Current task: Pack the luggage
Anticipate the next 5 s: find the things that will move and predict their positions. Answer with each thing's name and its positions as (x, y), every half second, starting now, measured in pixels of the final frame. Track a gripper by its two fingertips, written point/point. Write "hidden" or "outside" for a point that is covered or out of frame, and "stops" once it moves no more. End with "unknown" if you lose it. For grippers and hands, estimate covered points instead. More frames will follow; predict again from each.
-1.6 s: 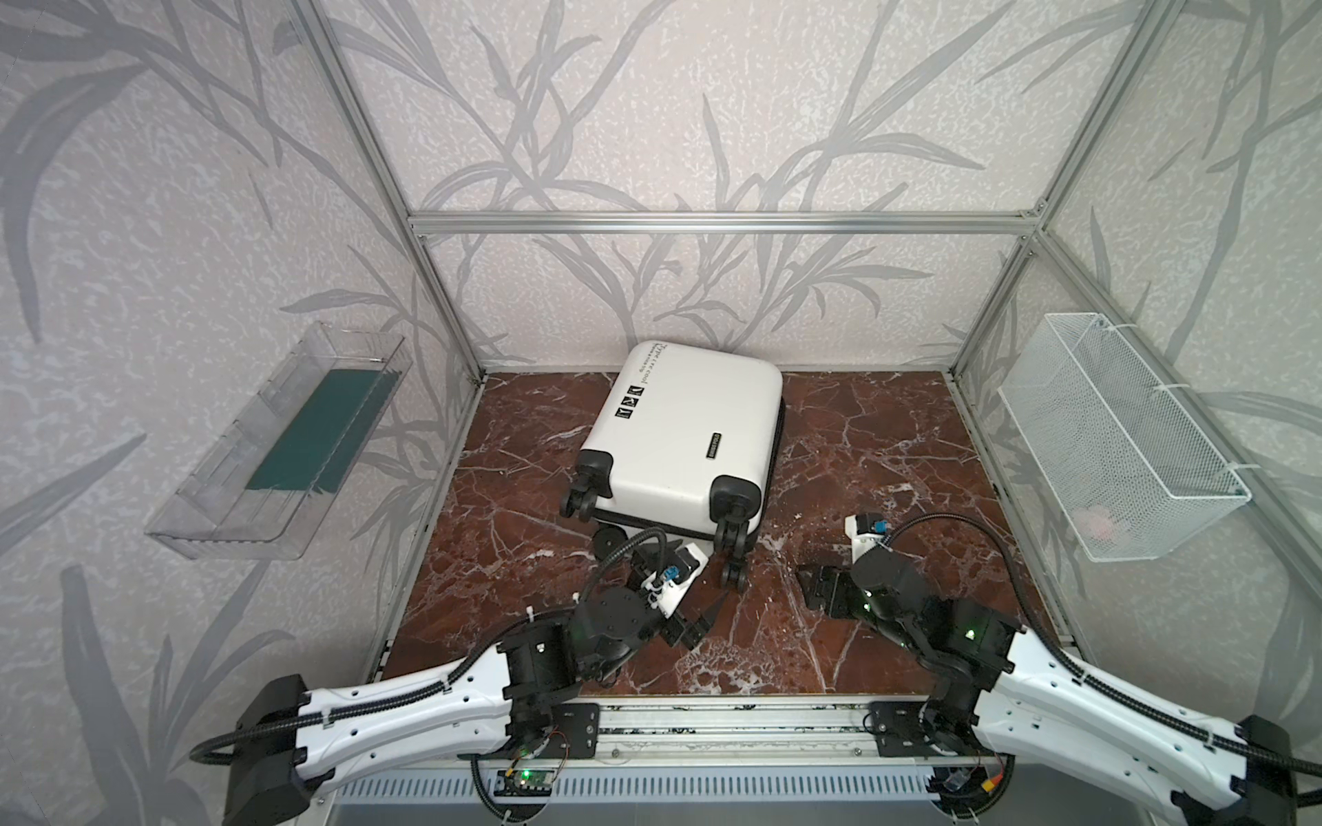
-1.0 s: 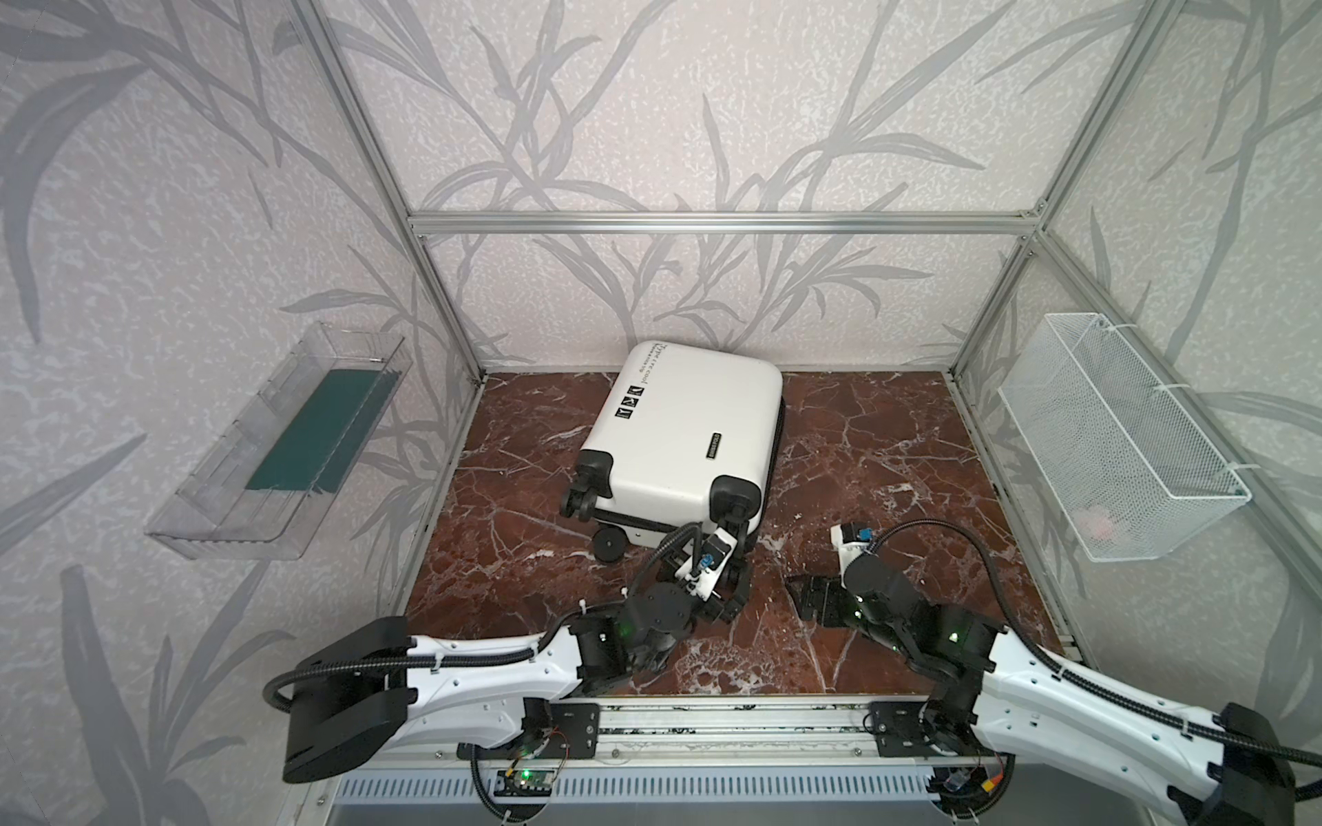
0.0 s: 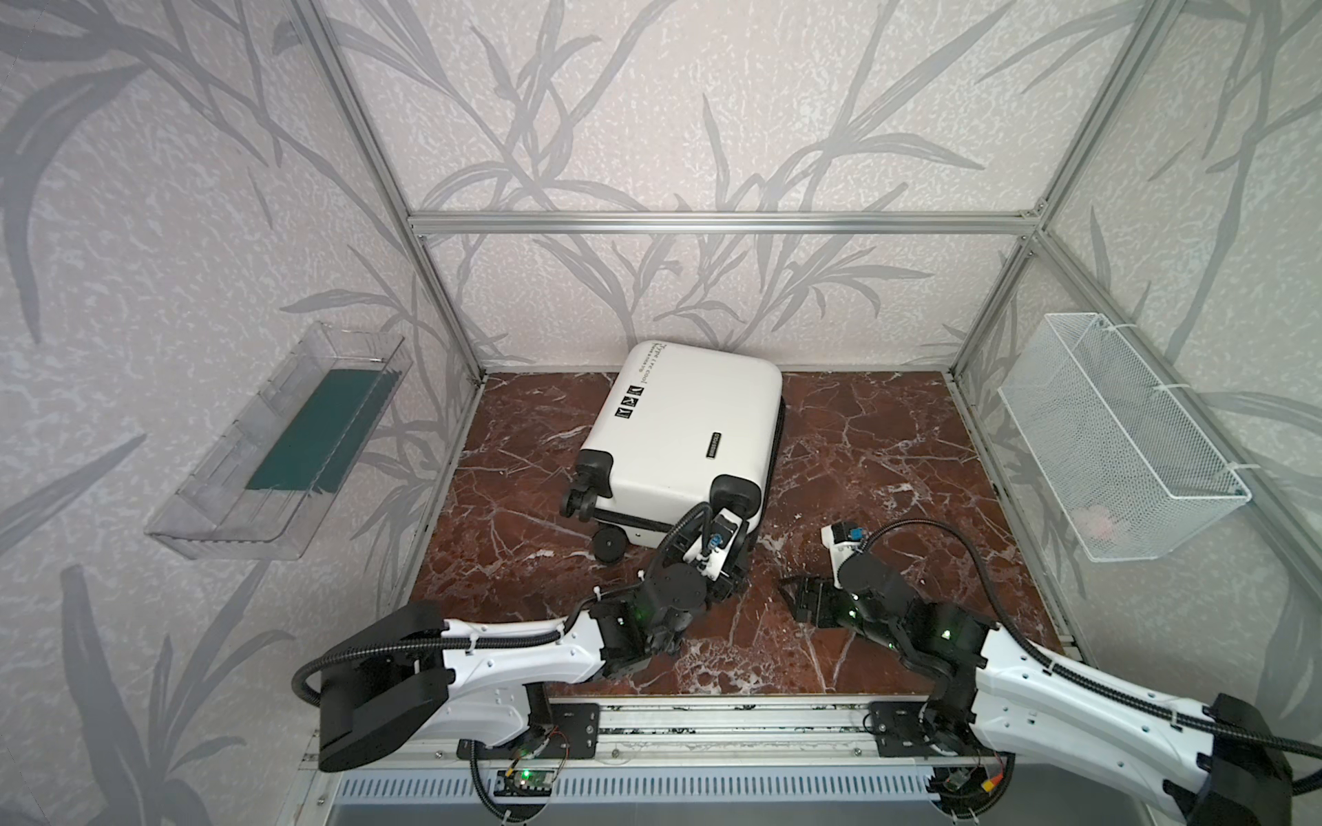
robot's right gripper: (781, 584)/(814, 584) (777, 586)/(808, 585) (773, 587)/(802, 584) (763, 593)/(792, 583) (746, 608)/(770, 589) (739, 583)/(756, 571) (715, 579)/(730, 569) (712, 562)/(727, 556) (715, 547)/(728, 543) (710, 543)/(721, 540) (707, 550)/(718, 546)

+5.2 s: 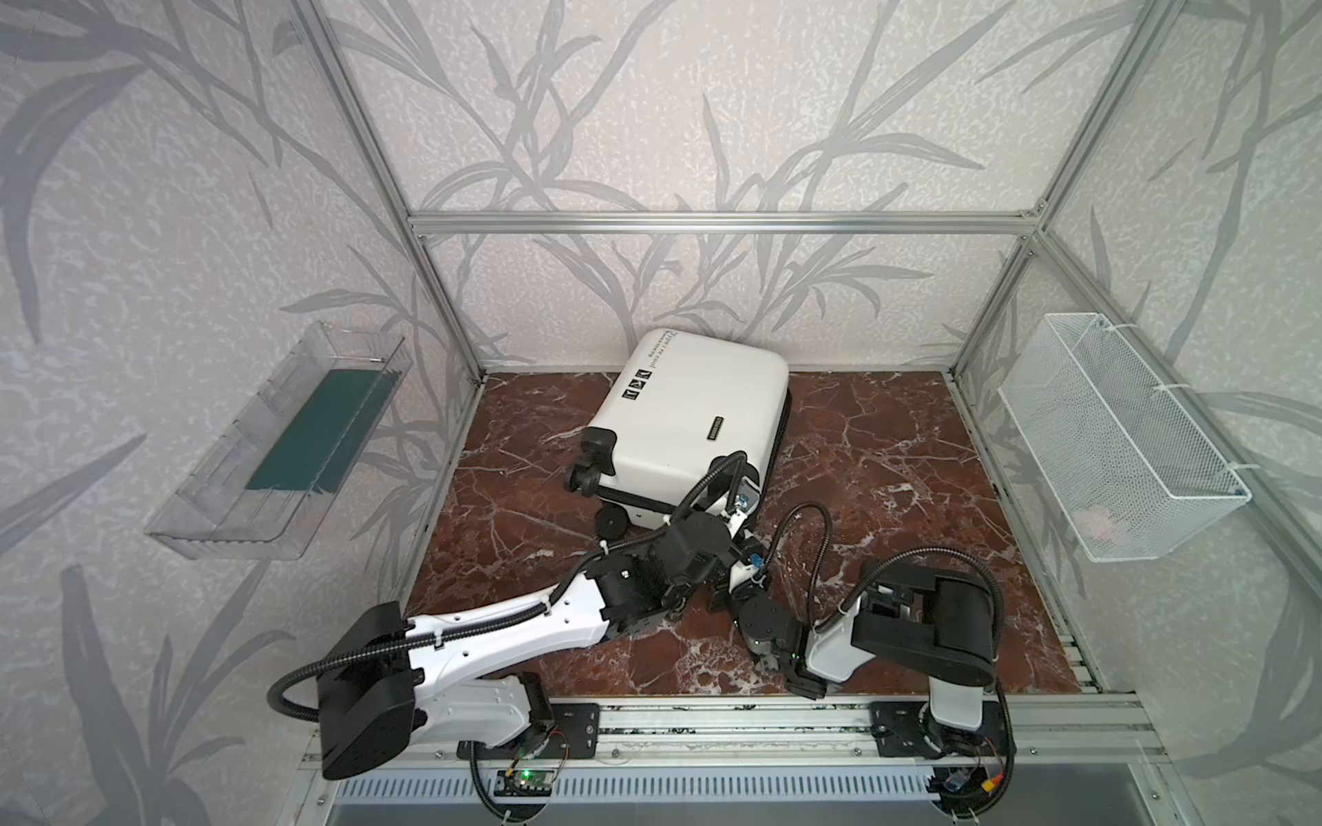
white wheeled suitcase: (686, 436) (686, 436) (686, 436) (690, 436) (706, 434) (721, 432) (724, 432) stops
robot's left gripper: (726, 501)/(743, 517) (723, 499)/(740, 514) (725, 501)/(741, 515) (728, 503)/(745, 518) (745, 500)/(761, 515) (754, 502)/(770, 517) (754, 500)/(771, 514) (757, 500)/(774, 513) (759, 500)/(777, 514) (754, 506)/(771, 521) (750, 512)/(767, 528)
robot's right gripper: (708, 546)/(718, 543) (710, 538)/(712, 537) (714, 539)/(714, 539) (737, 543)/(737, 543) (716, 562)/(741, 551) (729, 545)/(754, 539) (734, 531)/(752, 530) (746, 528)/(746, 528) (773, 546)/(773, 546) (836, 492)/(846, 497) (848, 453)/(860, 465)

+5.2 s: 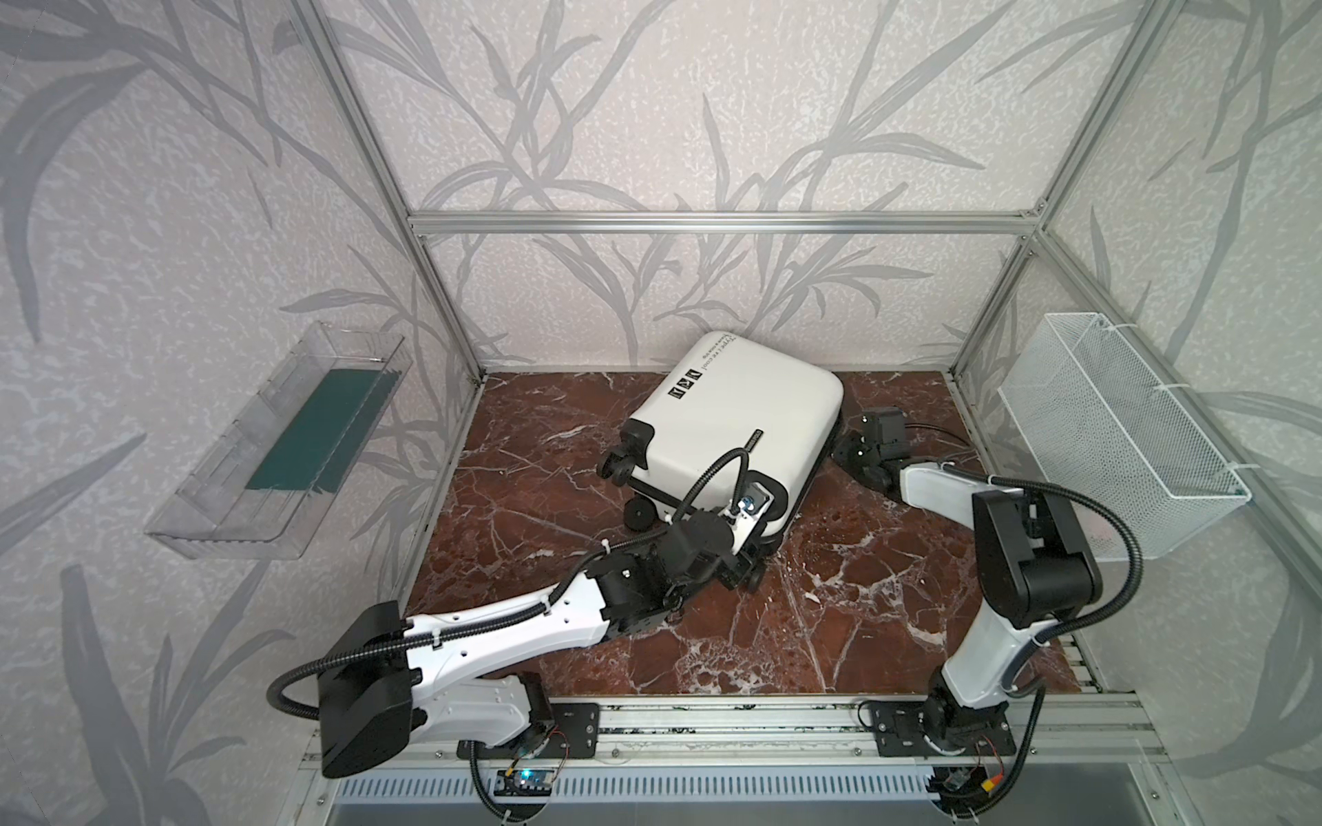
white wheeled suitcase: (729, 440) (704, 440) (700, 438) (716, 436) (740, 438) (740, 438) (740, 439) (738, 440) (732, 443) (713, 447) (690, 449)
robot's left gripper: (748, 516)/(764, 532) (750, 512)/(767, 526) (754, 500)/(772, 514) (764, 501)/(781, 517) (775, 506)/(792, 523) (776, 506)/(792, 522) (774, 508)/(791, 524) (769, 509)/(784, 526) (757, 516)/(771, 535) (739, 526)/(753, 545) (739, 519)/(756, 535)
robot's right gripper: (830, 444)/(843, 454) (791, 445)/(803, 452) (782, 455)/(797, 462) (769, 541)/(798, 536) (750, 564)/(771, 553) (782, 547)/(806, 543) (851, 524)/(875, 530) (831, 524)/(854, 532) (832, 463)/(850, 475) (811, 468)/(828, 478) (762, 453)/(779, 459)

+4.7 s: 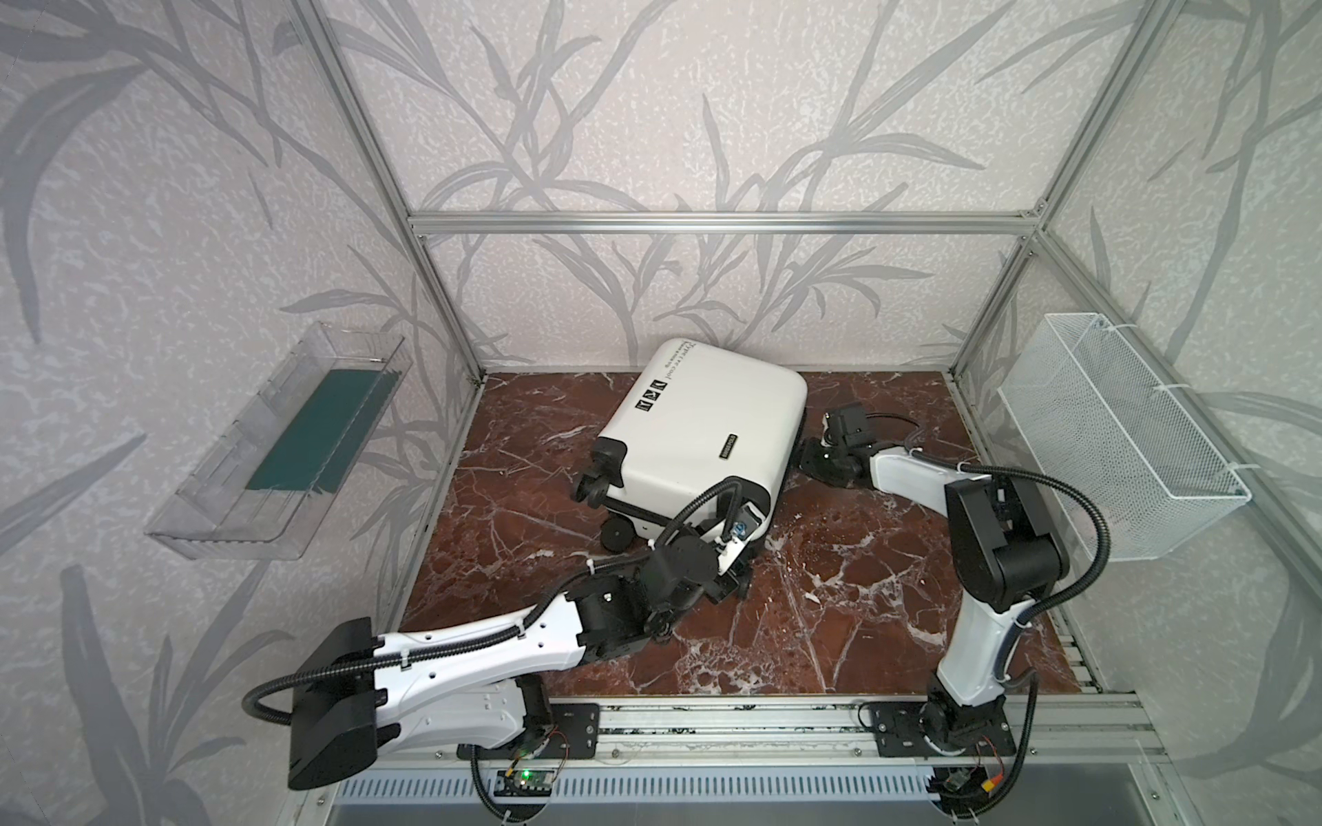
robot's left gripper: (736, 524)/(751, 542) (742, 516)/(759, 533) (753, 516)/(769, 532) (761, 514)/(777, 531) (764, 513)/(780, 529) (763, 512)/(779, 529) (763, 512)/(779, 528) (763, 512)/(779, 528) (763, 512)/(779, 529) (765, 514)/(779, 532) (802, 527)/(802, 527)
robot's right gripper: (790, 459)/(807, 466) (765, 466)/(782, 471) (780, 521)/(799, 520) (763, 593)/(786, 576) (740, 583)/(760, 569) (738, 566)/(757, 558) (745, 559)/(763, 555) (736, 562)/(753, 557) (736, 553)/(751, 549) stops

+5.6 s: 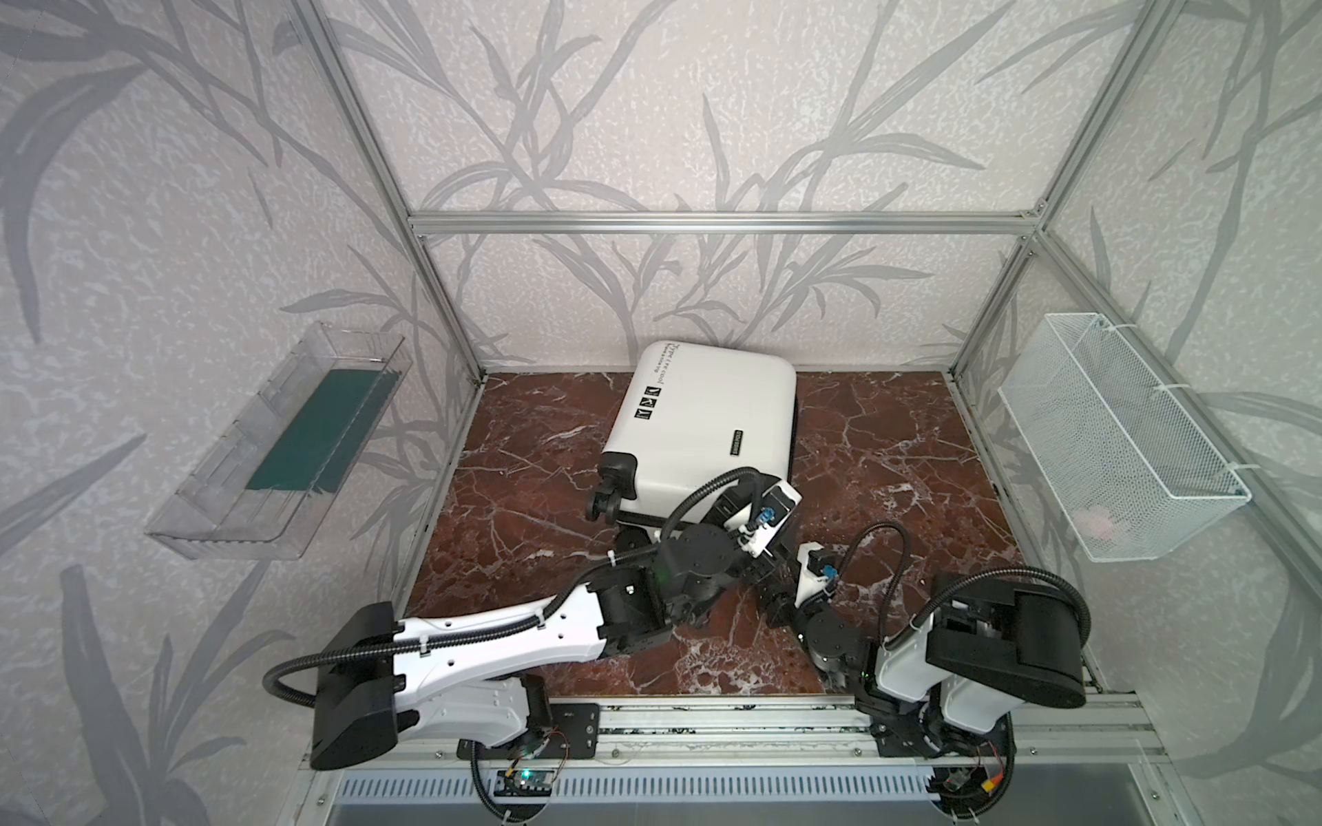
robot's left gripper: (767, 482)/(798, 514) (714, 458)/(767, 502) (701, 489)/(753, 521) (731, 515)/(779, 552) (719, 509)/(768, 543) (713, 498)/(758, 536) (725, 490)/(758, 535) (737, 494)/(756, 532) (749, 500)/(760, 532) stops
robot's right gripper: (758, 560)/(787, 555) (780, 557)/(809, 557) (829, 540)/(855, 546) (808, 558)/(835, 564) (805, 555)/(831, 561) (792, 560)/(818, 563) (781, 565)/(805, 565) (769, 568)/(791, 565) (762, 579)/(781, 564) (747, 581)/(765, 568) (741, 565)/(760, 555)

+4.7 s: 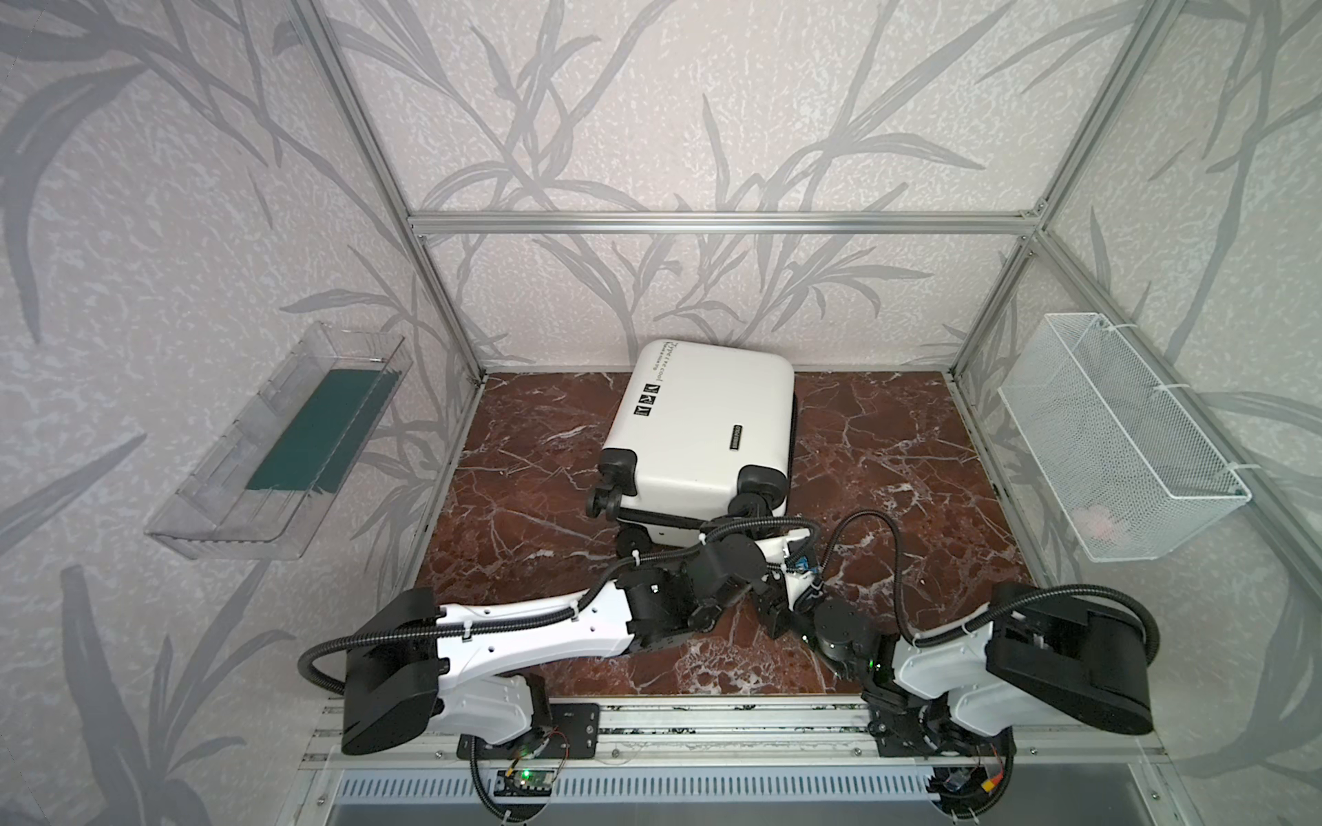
robot's right gripper: (745, 576)/(763, 564) (737, 558)/(756, 548) (734, 549)/(751, 542) (735, 543)/(744, 540) (739, 542)/(739, 542) (751, 544)/(751, 544) (752, 545)/(752, 545) (740, 539)/(750, 535) (734, 539)/(753, 533) (738, 536)/(754, 532) (737, 537)/(744, 535)

